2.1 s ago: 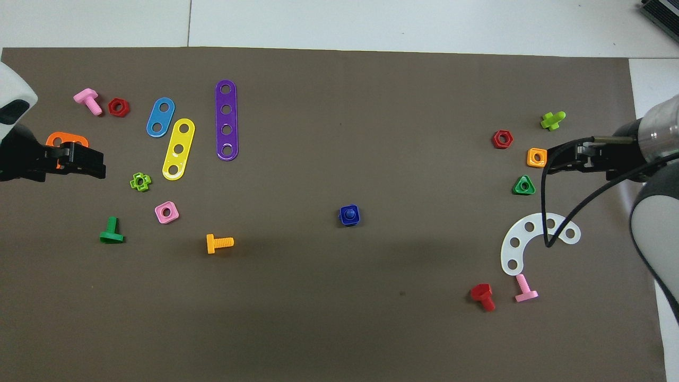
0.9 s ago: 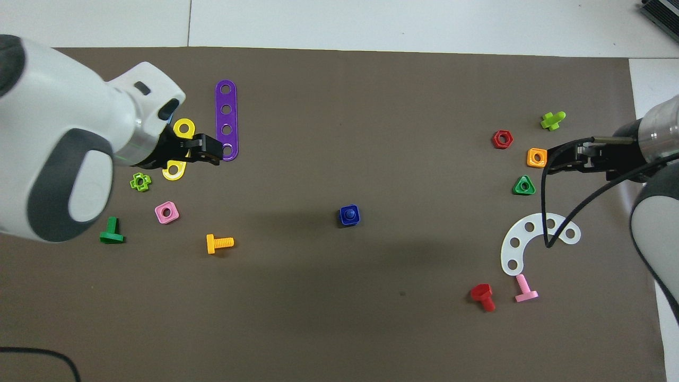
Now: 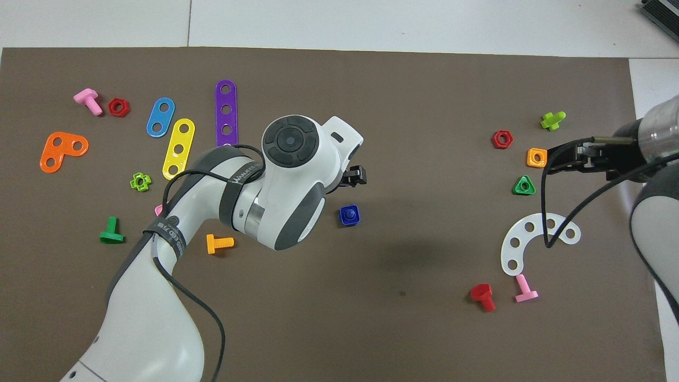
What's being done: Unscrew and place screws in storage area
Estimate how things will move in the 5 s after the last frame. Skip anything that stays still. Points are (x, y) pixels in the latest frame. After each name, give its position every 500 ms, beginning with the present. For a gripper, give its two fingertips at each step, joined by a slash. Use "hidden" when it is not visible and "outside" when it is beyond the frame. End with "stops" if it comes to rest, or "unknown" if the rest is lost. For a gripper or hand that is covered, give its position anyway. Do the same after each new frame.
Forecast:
blue square nut: (349, 215) (349, 215) (349, 215) (349, 215) (349, 215) (349, 215) hidden (260, 170) (217, 185) (208, 192) (210, 191)
robot's left gripper: (351, 178)/(312, 182) (366, 196)/(329, 197) (364, 200)/(332, 201) (360, 203)/(331, 204) (359, 207)/(340, 207) (357, 208)/(339, 208) (346, 190)/(326, 191) (243, 149)/(223, 151) (207, 173)/(189, 174) (214, 183)/(195, 184) (213, 172)/(175, 173)
robot's right gripper: (609, 173)/(552, 167) (609, 173)/(552, 167) (609, 173)/(552, 167) (609, 173)/(552, 167) (609, 173)/(552, 167) (609, 173)/(552, 167) (609, 173)/(552, 167) (609, 173)/(552, 167) (609, 175)/(552, 169) (563, 177)/(509, 172) (439, 205)/(392, 198)

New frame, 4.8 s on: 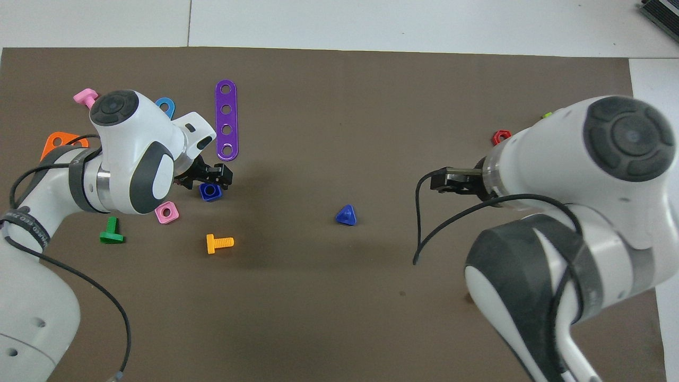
blue triangular-head screw: (346, 215) (346, 215) (346, 215) hidden hidden hidden (471, 175) (478, 179) (484, 186) stops
robot's left gripper: (222, 182)/(190, 182) (174, 163)/(134, 167) (129, 182)/(80, 185) (90, 203)/(32, 205) (95, 191)/(36, 192) (91, 178)/(32, 179) (90, 174)/(31, 176) (65, 157)/outside (61, 154)/outside (72, 163)/(9, 165) (74, 164)/(11, 166)
robot's right gripper: (492, 193)/(442, 186) (403, 206)/(361, 200) (375, 206)/(340, 203) (363, 213)/(334, 212) (353, 212)/(345, 211) (381, 194)/(373, 193) (459, 175)/(450, 173) (487, 173)/(479, 172) (492, 183)/(484, 182) (522, 176)/(486, 174) (568, 153)/(521, 148)

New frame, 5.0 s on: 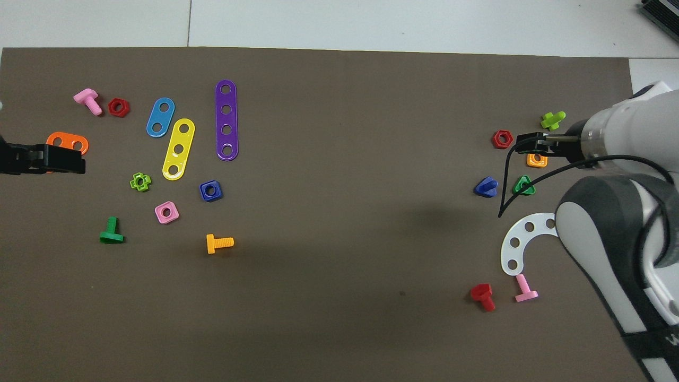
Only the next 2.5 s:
robot's right gripper: (572, 153)/(524, 147) (622, 157)/(562, 150) (626, 174)/(566, 166) (622, 184)/(562, 176) (622, 180)/(563, 172) (615, 181)/(556, 173)

